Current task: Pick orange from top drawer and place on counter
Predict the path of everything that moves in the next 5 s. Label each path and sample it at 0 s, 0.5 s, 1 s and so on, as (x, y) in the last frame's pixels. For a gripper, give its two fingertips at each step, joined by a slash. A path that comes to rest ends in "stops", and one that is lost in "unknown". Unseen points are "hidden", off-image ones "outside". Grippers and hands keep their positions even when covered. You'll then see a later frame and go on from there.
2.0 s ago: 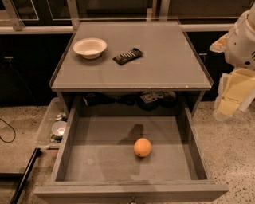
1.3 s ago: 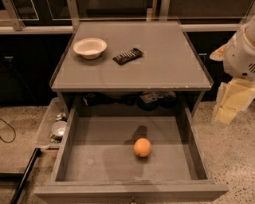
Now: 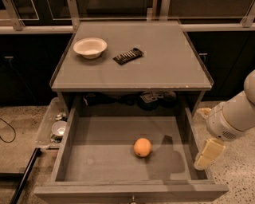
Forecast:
robot gripper: (198, 167)/(197, 110) (197, 168)/(197, 111) (187, 169)/(191, 113) (175, 169)/(183, 115) (169, 168)/(177, 115) (161, 169)/(170, 120) (153, 170)/(163, 124) (145, 168)/(155, 125) (141, 167)/(151, 125) (138, 164)/(147, 127) (136, 157)/(143, 132)

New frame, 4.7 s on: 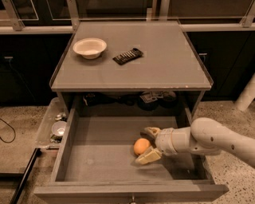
orange: (143, 147) (143, 146) (144, 145) (146, 144) (153, 136) (163, 121) (171, 101) (171, 101) (166, 90) (162, 73) (161, 61)
robot gripper: (137, 162)/(145, 129) (136, 155)/(142, 133) (138, 153)/(142, 134) (140, 153)/(144, 134) (147, 145)/(150, 125) (156, 131)/(159, 110) (164, 112)/(167, 90) (164, 111)/(167, 90) (160, 101)/(162, 79) (156, 82)/(158, 62) (155, 70)/(158, 51)

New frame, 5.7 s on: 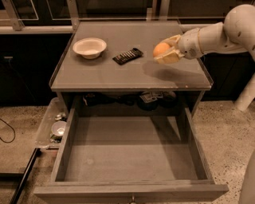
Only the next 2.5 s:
orange: (162, 51) (157, 55) (156, 56) (156, 57) (155, 59) (155, 60)
robot gripper: (155, 59)/(161, 42) (151, 62)/(156, 45) (149, 63)/(155, 47) (149, 64)/(155, 48) (148, 66)/(154, 49) (149, 71)/(157, 46)

